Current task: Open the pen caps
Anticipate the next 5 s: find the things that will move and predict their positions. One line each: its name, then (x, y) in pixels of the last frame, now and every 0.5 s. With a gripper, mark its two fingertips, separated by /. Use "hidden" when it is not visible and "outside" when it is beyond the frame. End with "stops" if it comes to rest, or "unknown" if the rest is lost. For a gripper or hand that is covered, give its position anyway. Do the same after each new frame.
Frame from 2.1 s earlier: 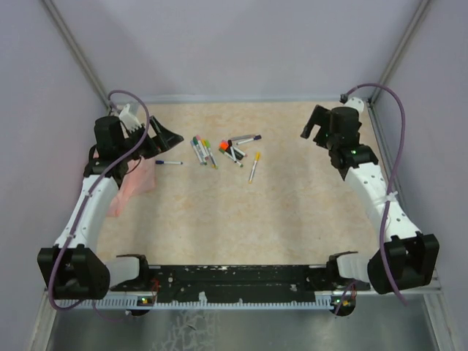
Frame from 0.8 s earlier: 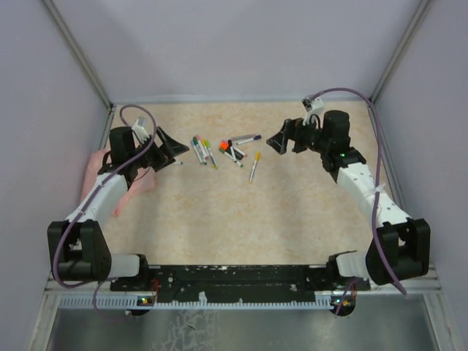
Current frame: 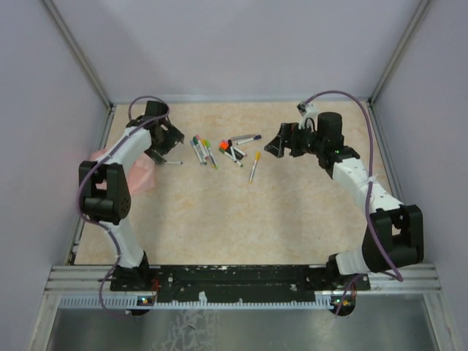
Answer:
thin white pen body: (171, 162) (171, 162) (171, 162) (171, 162) (172, 165) (178, 175) (196, 172) (216, 162) (225, 161) (227, 162) (232, 160)
dark blue pen cap: (159, 162) (159, 162) (159, 162) (160, 161) (161, 159) hidden (193, 159) (213, 150) (222, 148) (224, 150) (228, 148)
robot's left gripper: (165, 160)/(180, 143) (165, 161)/(175, 150) (168, 163)/(175, 156) (169, 163)/(174, 159) (171, 166)/(173, 164) (177, 179)/(177, 179) (198, 171)/(198, 171) (218, 163)/(218, 163) (227, 164)/(227, 164) (224, 165)/(229, 162) (202, 131)/(214, 133)
robot's right gripper: (265, 148)/(282, 145) (264, 148)/(282, 145) (264, 151)/(282, 148) (264, 151)/(282, 148) (264, 151)/(281, 149) (259, 155)/(272, 156) (235, 167)/(244, 167) (217, 177)/(229, 178) (220, 174)/(225, 174) (220, 174)/(221, 174) (227, 170)/(227, 169)

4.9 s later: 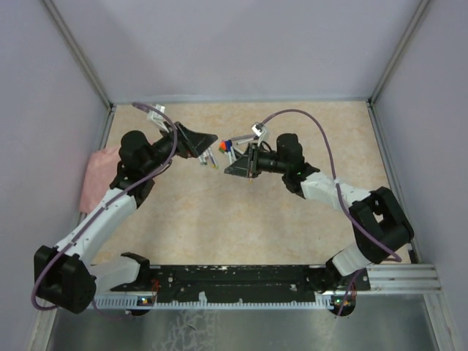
thin white pen body: (231, 159) (235, 164) (237, 165) (235, 167) (235, 167) (237, 167) (240, 168) (242, 165) (241, 169) (239, 181) (239, 191)
robot's left gripper: (204, 135)/(216, 136) (208, 137)/(219, 136) (220, 147)/(230, 145) (228, 153)/(236, 150) (234, 152)/(234, 152) (237, 151)/(238, 151) (240, 150)/(240, 150) (239, 143)/(240, 143) (241, 138)/(242, 138) (194, 92)/(195, 92) (188, 112)/(188, 112)
robot's right gripper: (225, 171)/(226, 170) (231, 176)/(231, 176) (233, 177)/(233, 176) (230, 176)/(231, 175) (230, 181)/(231, 180) (226, 178)/(231, 174) (230, 170)/(233, 168) (232, 167)/(233, 166) (234, 162)/(234, 162) (230, 187)/(230, 187) (231, 194)/(232, 193)

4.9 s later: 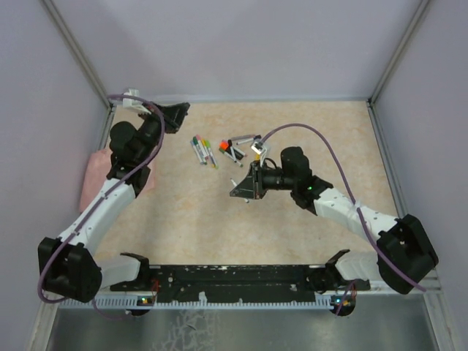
thin white pen body: (239, 190) (235, 200) (220, 207) (213, 213) (206, 223) (191, 236) (177, 245) (174, 250) (194, 246) (216, 244) (232, 242)
robot's left gripper: (187, 104)/(188, 103) (185, 167)/(186, 166) (179, 183)/(180, 182) (176, 184)/(177, 183) (174, 185)/(179, 182) (167, 193)/(176, 187) (160, 242)/(181, 227) (170, 248)/(190, 235) (185, 231)/(198, 223) (184, 227)/(199, 221) (183, 225)/(193, 222)
robot's right gripper: (231, 193)/(231, 193) (227, 203)/(228, 202) (210, 215)/(210, 215) (209, 218)/(210, 217) (207, 219)/(209, 217) (205, 220)/(209, 216) (216, 209)/(222, 205) (220, 207)/(226, 204) (220, 206)/(226, 203) (230, 220)/(232, 219) (234, 238)/(234, 238)

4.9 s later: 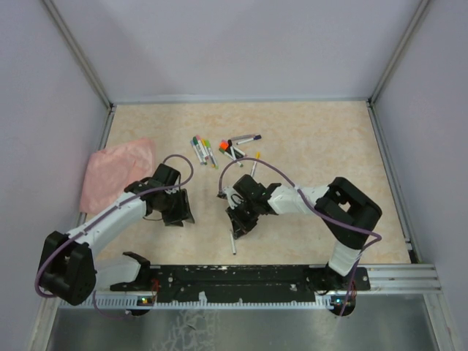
white marker body with lavender end: (197, 154) (197, 154) (197, 154) (197, 154) (197, 154) (197, 154) (197, 154) (196, 154) (190, 156) (190, 156) (208, 163)
lavender marker cap: (192, 144) (192, 144) (192, 144) (192, 144) (192, 144) hidden hidden hidden hidden (191, 143) (207, 147)
robot's left gripper: (184, 225)/(194, 222) (181, 221)/(193, 217) (179, 182)/(199, 176) (177, 152)/(191, 145) (180, 149)/(190, 146) (187, 150)/(197, 147) (191, 152)/(198, 150) (190, 153)/(197, 152) (190, 155)/(191, 155) (190, 155)/(190, 155) (210, 161)/(210, 161)
robot's right gripper: (235, 238)/(235, 238) (234, 238)/(234, 238) (234, 201)/(236, 199) (236, 167)/(253, 160) (236, 168)/(250, 165) (233, 167)/(246, 166) (233, 167)/(246, 165) (233, 166)/(246, 165) (232, 167)/(245, 165) (230, 167)/(241, 164) (229, 169)/(236, 166)

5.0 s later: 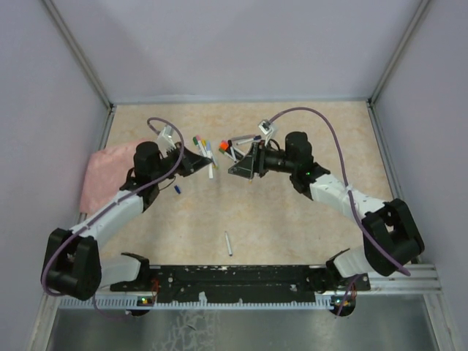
white marker body with lavender end: (210, 164) (224, 159) (230, 161) (229, 162) (228, 163) (227, 165) (227, 166) (229, 170) (229, 168) (229, 171) (229, 175)
lavender marker cap: (208, 148) (223, 141) (229, 143) (228, 145) (226, 147) hidden hidden hidden hidden (224, 156) (224, 158)
robot's left gripper: (210, 160)/(210, 160) (225, 157)/(225, 157) (231, 160)/(231, 160) (228, 159)/(231, 160) (214, 146)/(223, 149) (226, 147)/(229, 147) (230, 149)/(231, 149) (230, 149)/(230, 149) (230, 147)/(230, 147) (228, 147)/(228, 147) (232, 150)/(233, 150)
robot's right gripper: (229, 170)/(236, 166) (226, 175)/(232, 171) (223, 178)/(227, 176) (224, 178)/(225, 177) (224, 181)/(224, 181) (223, 183)/(224, 182) (223, 184)/(224, 184) (222, 179)/(224, 176) (222, 171)/(223, 170) (222, 176)/(223, 175) (223, 178)/(223, 178)

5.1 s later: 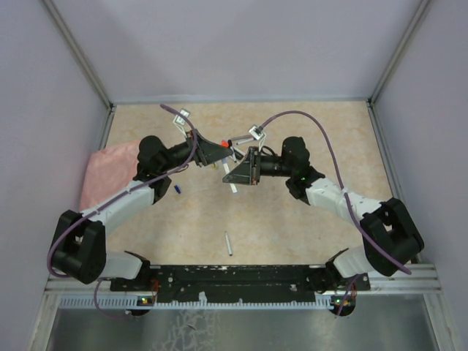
white marker body with lavender end: (229, 175) (229, 175) (229, 178) (231, 185) (235, 202) (240, 224) (241, 233) (239, 236) stops
lavender marker cap: (224, 159) hidden hidden (196, 120) (192, 151) (186, 175) (185, 184) (186, 184) (189, 184) stops
robot's left gripper: (232, 151)/(233, 152) (233, 154)/(234, 154) (227, 149)/(228, 150) (195, 91)/(196, 91) (193, 149)/(194, 148) (188, 173)/(189, 172) (188, 181)/(189, 179) (186, 181)/(187, 180) (191, 179)/(192, 178) (189, 184)/(191, 183) (186, 188)/(191, 185)
robot's right gripper: (223, 179)/(223, 178) (223, 179)/(223, 178) (222, 175)/(223, 175) (224, 187)/(224, 186) (234, 206)/(235, 205) (237, 228)/(239, 227) (240, 237)/(242, 236) (237, 237)/(241, 235) (237, 231)/(247, 226) (239, 199)/(249, 195) (246, 181)/(256, 179)

